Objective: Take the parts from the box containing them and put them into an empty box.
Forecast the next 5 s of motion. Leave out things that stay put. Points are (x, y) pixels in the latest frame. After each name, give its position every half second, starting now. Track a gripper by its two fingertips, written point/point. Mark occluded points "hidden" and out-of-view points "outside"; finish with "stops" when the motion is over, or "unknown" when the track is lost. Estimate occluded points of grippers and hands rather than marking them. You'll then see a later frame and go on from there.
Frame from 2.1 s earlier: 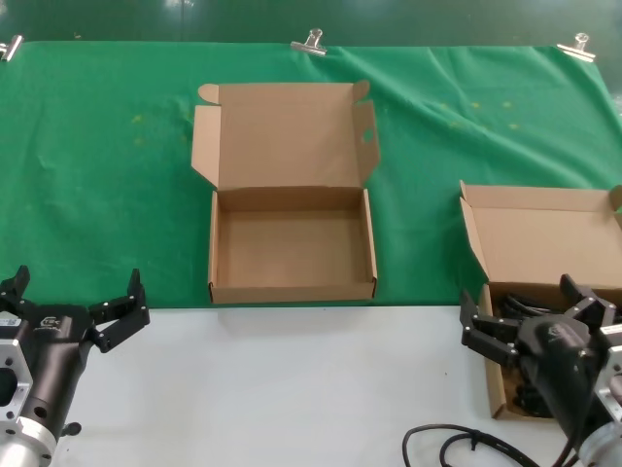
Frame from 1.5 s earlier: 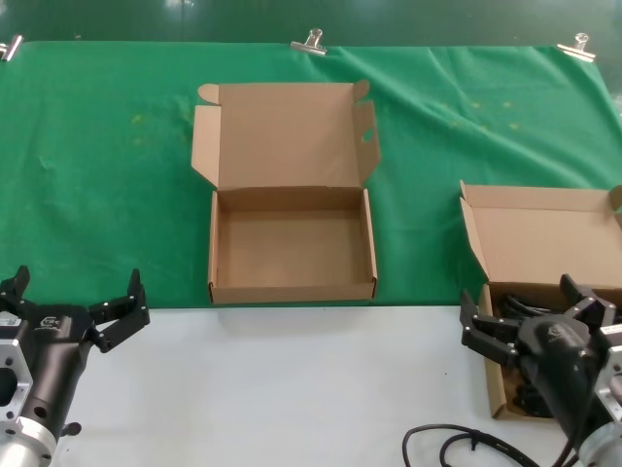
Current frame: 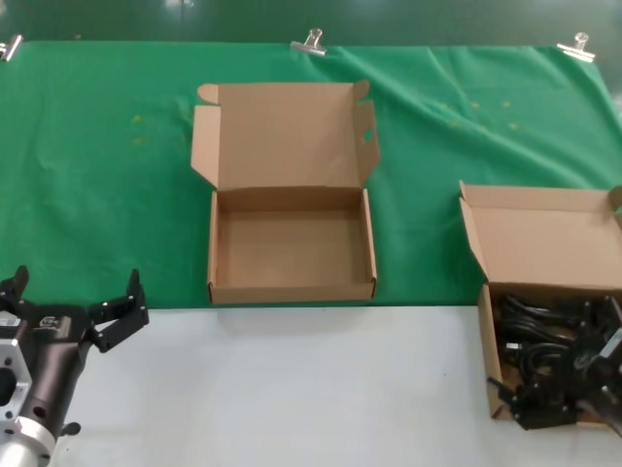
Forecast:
coiled black power cord: (577, 364) (577, 364) (577, 364) (577, 364) (577, 364) (577, 363) (580, 354) (588, 334) (516, 299) (424, 263) (332, 249)
robot's right gripper: (492, 373)/(554, 294) (548, 418)/(560, 315) outside (606, 382)/(594, 290) (586, 381)/(574, 300) (585, 371)/(578, 319) (583, 365)/(580, 339) (594, 339)/(592, 322) (541, 297)/(539, 280) (421, 263)/(418, 247) (336, 250)/(332, 234)

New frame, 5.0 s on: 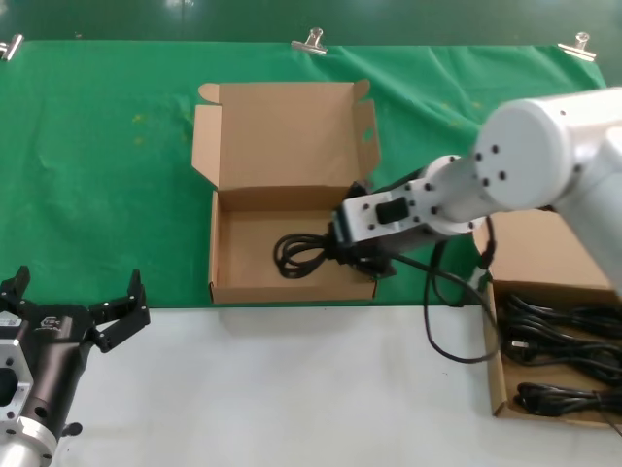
coiled black power cord: (332, 249) (308, 247) (284, 246) (248, 275) stops
robot's right gripper: (336, 250)/(332, 234) (308, 246)/(303, 231) (295, 238)/(290, 222) (302, 241)/(293, 215) (345, 244)/(333, 183) (357, 267)/(354, 181) (313, 281)/(334, 184) (305, 272)/(356, 184) (343, 263)/(420, 196) (418, 270)/(511, 235) (473, 288)/(572, 272)

